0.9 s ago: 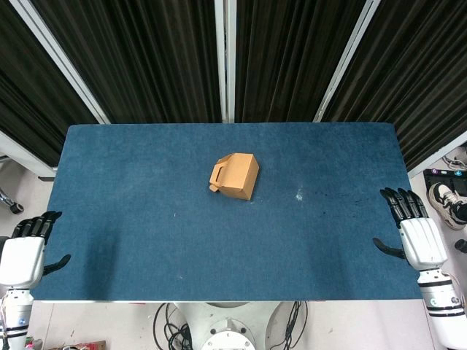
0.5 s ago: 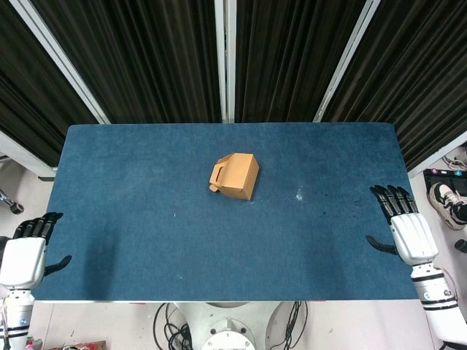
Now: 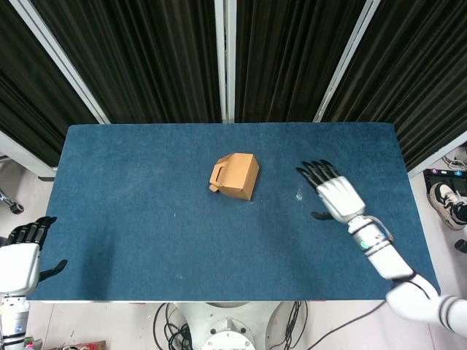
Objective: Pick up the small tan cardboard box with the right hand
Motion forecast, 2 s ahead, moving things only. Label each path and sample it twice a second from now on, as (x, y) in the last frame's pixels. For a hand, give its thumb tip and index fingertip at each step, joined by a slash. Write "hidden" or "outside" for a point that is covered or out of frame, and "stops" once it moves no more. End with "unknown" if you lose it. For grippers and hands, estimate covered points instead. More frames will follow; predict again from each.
small tan cardboard box: (235, 176) (235, 176) (229, 173) (218, 172) (199, 172)
left robot hand: (66, 261)/(55, 218) (57, 268)/(44, 225) (55, 269)/(41, 227) stops
right robot hand: (312, 214)/(296, 168) (274, 195)/(254, 157) (246, 194)/(226, 161) (229, 192)/(211, 167) (215, 194)/(195, 171)

